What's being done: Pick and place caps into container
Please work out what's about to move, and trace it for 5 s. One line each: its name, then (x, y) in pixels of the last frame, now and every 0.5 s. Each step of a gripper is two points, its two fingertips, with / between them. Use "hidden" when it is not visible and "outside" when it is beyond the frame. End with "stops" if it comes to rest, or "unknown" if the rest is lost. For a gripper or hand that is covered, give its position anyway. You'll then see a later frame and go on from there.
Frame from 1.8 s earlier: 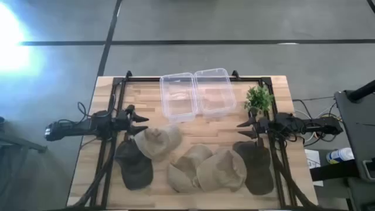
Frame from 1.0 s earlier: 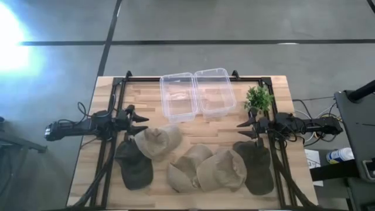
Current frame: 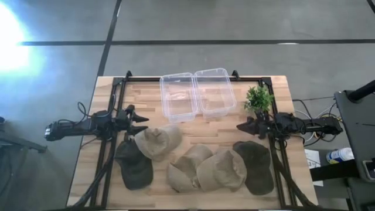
tan cap: (221, 170) (221, 170) (221, 170) (221, 170) (221, 170) (221, 170) (222, 169) (222, 169) (220, 169) (217, 166) (208, 125)
black cap: (255, 166) (255, 166) (255, 166) (255, 166) (255, 166) (255, 166) (255, 166) (252, 165) (248, 166) stops
robot's left gripper: (149, 121)/(148, 127) (149, 121)/(148, 127) (147, 117)/(145, 120) (142, 107)/(139, 107) (158, 141)/(158, 143) (174, 170)/(177, 172) (196, 179)/(200, 181) (208, 175)/(212, 177) (209, 171)/(213, 173) (212, 174)/(213, 174) (198, 133)/(198, 134)
robot's right gripper: (238, 127)/(237, 126) (238, 129)/(237, 129) (232, 132)/(232, 133) (227, 129)/(227, 130) (224, 158)/(226, 157) (227, 178)/(229, 176) (226, 173)/(228, 172) (223, 176)/(225, 175) (219, 177)/(221, 175) (217, 176)/(219, 175) (229, 163)/(227, 161)

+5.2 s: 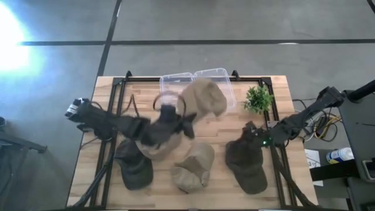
tan cap: (202, 100) (209, 89) (211, 91) stops
tan cap: (193, 168) (193, 168) (193, 168) (193, 168) (194, 168) (194, 168) (197, 167) (205, 162) stops
tan cap: (158, 141) (158, 141) (158, 141) (158, 141) (159, 143) (161, 144) (163, 145) (168, 147) stops
black cap: (135, 164) (135, 164) (135, 164) (135, 164) (135, 166) (136, 167) (137, 168) (139, 171) stops
robot's left gripper: (195, 110)/(195, 110) (204, 89)/(204, 89) (209, 90)/(209, 90) (198, 91)/(203, 92) (179, 133)/(183, 138) (173, 158)/(177, 162) (186, 171)/(189, 174) (191, 168)/(194, 171) (186, 138)/(190, 141) stops
robot's right gripper: (230, 147)/(230, 145) (231, 142)/(232, 140) (230, 143)/(231, 141) (230, 143)/(231, 141) (226, 157)/(227, 155) (209, 175)/(210, 173) (200, 170)/(202, 169) (213, 157)/(216, 154) (205, 155)/(207, 152) (208, 166)/(210, 163) (205, 169)/(205, 165)

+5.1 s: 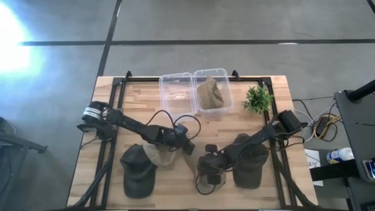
tan cap: (206, 164) (206, 166) (204, 167) (200, 167) (200, 162) (203, 140) (207, 115) (211, 90) (211, 91) stops
tan cap: (165, 148) (163, 150) (162, 154) stops
robot's left gripper: (189, 141)/(193, 143) (186, 148)/(190, 151) (184, 154)/(187, 156) (192, 156)/(195, 158) (192, 155)/(192, 155) (196, 118)/(196, 118) (204, 92)/(204, 92) (208, 89)/(208, 89) (208, 93)/(208, 93) (204, 90)/(208, 90) (183, 100)/(187, 104)
robot's right gripper: (204, 169)/(204, 165) (203, 170)/(202, 166) (202, 169)/(202, 165) (197, 166)/(198, 162) (202, 158)/(203, 154) (228, 121)/(230, 118) (238, 116)/(241, 112) (235, 122)/(238, 119) (234, 125)/(237, 122) (234, 125)/(237, 122) (233, 128)/(236, 125)

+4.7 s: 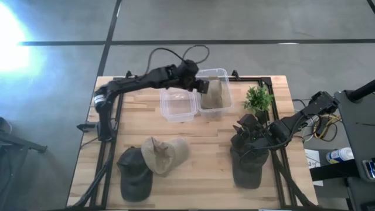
tan cap: (164, 155) (164, 155) (165, 155) (172, 152) (178, 159) (181, 164) (182, 162) (186, 160) (188, 161) stops
robot's left gripper: (200, 84)/(205, 86) (170, 122)/(174, 127) (153, 150)/(158, 153) (174, 151)/(178, 154) (183, 153)/(183, 159) (164, 159)/(169, 163) (161, 166)/(166, 168) (171, 148)/(175, 150) (183, 139)/(187, 142) (169, 175)/(173, 177) (185, 197)/(188, 199)
robot's right gripper: (234, 125)/(237, 122) (225, 137)/(227, 134) (213, 145)/(215, 143) (214, 147)/(216, 145) (215, 149)/(217, 148) (216, 154)/(218, 152) (202, 160)/(204, 157) (201, 168)/(202, 165) (194, 169)/(195, 165) (193, 154)/(194, 150) (199, 151)/(200, 147)

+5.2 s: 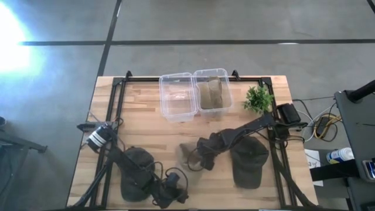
tan cap: (191, 164) (191, 160) (192, 158) (194, 137) (201, 99) (210, 89) (212, 92) stops
black cap: (136, 173) (136, 173) (136, 173) (136, 173) (136, 173) (136, 173) (136, 173) (136, 173) (136, 173) (140, 172) (160, 165)
robot's left gripper: (185, 196)/(189, 197) (183, 169)/(187, 170) (188, 162)/(190, 163) (190, 151)/(190, 151) (203, 94)/(203, 94) (211, 83)/(211, 83) (213, 95)/(213, 95) (203, 93)/(208, 95) (193, 95)/(198, 100) (156, 155)/(157, 163) (131, 183)/(133, 190)
robot's right gripper: (204, 158)/(205, 154) (206, 168)/(207, 165) (204, 170)/(205, 166) (219, 149)/(221, 145) (238, 127)/(241, 124) (235, 131)/(239, 129) (235, 133)/(238, 131) (235, 133)/(238, 131) (235, 140)/(238, 138) (221, 162)/(223, 158) (219, 159)/(220, 156)

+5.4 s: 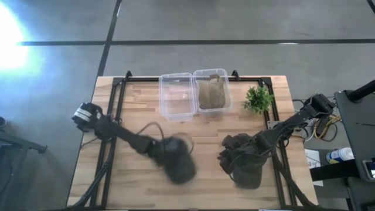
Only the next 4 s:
black cap: (176, 160) (189, 151) (201, 141) (206, 144) (204, 148) (201, 151) (195, 130) (187, 102) (179, 95)
black cap: (249, 161) (249, 161) (249, 161) (249, 161) (247, 161) (241, 160) stops
robot's left gripper: (177, 167)/(180, 170) (182, 136)/(186, 142) (193, 129)/(196, 135) (192, 143)/(195, 148) (192, 150)/(195, 155) (192, 157)/(195, 162) (190, 140)/(195, 147) (156, 117)/(163, 124) (163, 125)/(168, 132)
robot's right gripper: (218, 158)/(219, 155) (221, 158)/(224, 157) (226, 155)/(230, 155) (222, 151)/(226, 151) (217, 153)/(221, 153) (205, 150)/(207, 150) (208, 139)/(208, 139) (197, 92)/(197, 92) (180, 96)/(181, 95)

